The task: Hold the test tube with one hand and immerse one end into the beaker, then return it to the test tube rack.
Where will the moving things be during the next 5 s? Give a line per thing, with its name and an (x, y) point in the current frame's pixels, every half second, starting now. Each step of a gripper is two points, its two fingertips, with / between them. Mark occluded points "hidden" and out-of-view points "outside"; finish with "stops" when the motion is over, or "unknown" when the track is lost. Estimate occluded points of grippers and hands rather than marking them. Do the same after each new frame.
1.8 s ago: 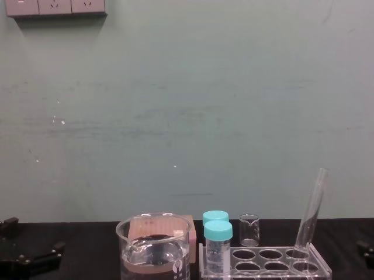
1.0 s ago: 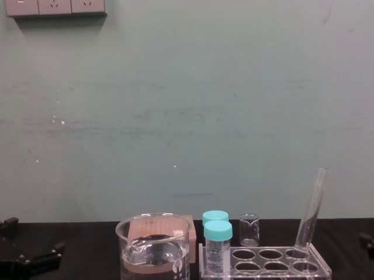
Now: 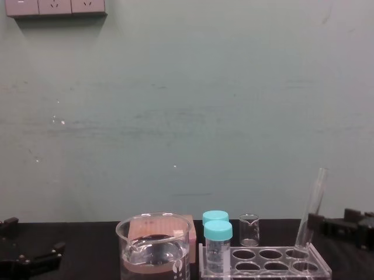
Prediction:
clear glass test tube: (308, 226) (308, 226) (308, 226) (308, 226) (308, 225) (307, 224) (299, 222) (298, 219) (298, 206) (305, 178) (311, 155)
right gripper: (313, 222)/(349, 215) (291, 196)/(328, 192) (288, 204)/(322, 199) (290, 204)/(319, 200) (296, 203)/(314, 200) (298, 202)/(310, 200) (289, 199)/(300, 197) (287, 197)/(298, 194) (288, 180)/(299, 176) (295, 151)/(306, 147) (301, 126)/(312, 123)

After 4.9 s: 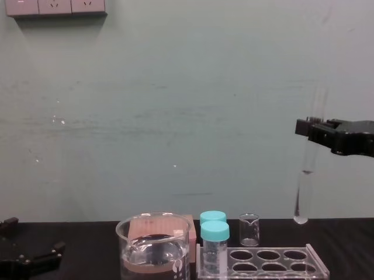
clear glass test tube: (310, 156) (312, 150) (311, 149) (310, 151) (310, 154) (309, 157) (270, 126) (206, 117) (164, 135) (160, 171) (158, 188)
right gripper: (300, 127)/(311, 124) (303, 120)/(314, 117) (302, 120)/(313, 117) (300, 122)/(311, 119) (299, 124)/(310, 122) (299, 127)/(310, 125) (262, 100)/(272, 97) (198, 87)/(208, 84) (155, 102)/(164, 99) (149, 139)/(158, 136) (147, 158)/(156, 154)

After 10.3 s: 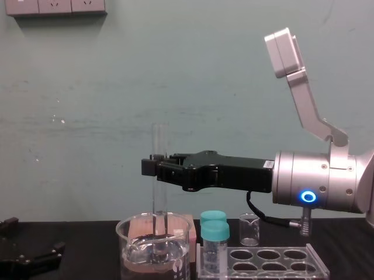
clear glass test tube: (160, 197) (160, 196) (160, 196) (164, 155) (196, 124) (268, 125) (301, 169) (304, 188) (303, 197) (302, 205) (301, 213)
right gripper: (147, 167)/(155, 163) (147, 166)/(155, 162) (147, 166)/(155, 162) (153, 126)/(161, 122) (186, 96)/(195, 92) (259, 95)/(269, 91) (289, 139)/(299, 135) (293, 159)/(303, 155) (292, 170)/(301, 166) (290, 180)/(300, 177) (289, 191)/(299, 187)

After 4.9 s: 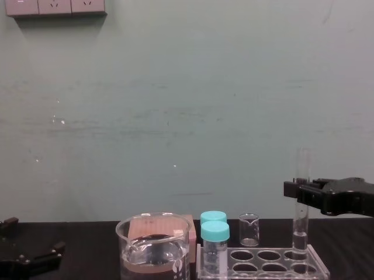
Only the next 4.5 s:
clear glass test tube: (301, 212) (300, 218) (299, 225) (299, 225) (293, 225) (289, 226) stops
right gripper: (289, 189)/(299, 185) (288, 197)/(297, 192) (286, 205)/(296, 201) (285, 206)/(297, 200) (279, 207)/(302, 197) (289, 188)/(321, 175) outside outside outside outside

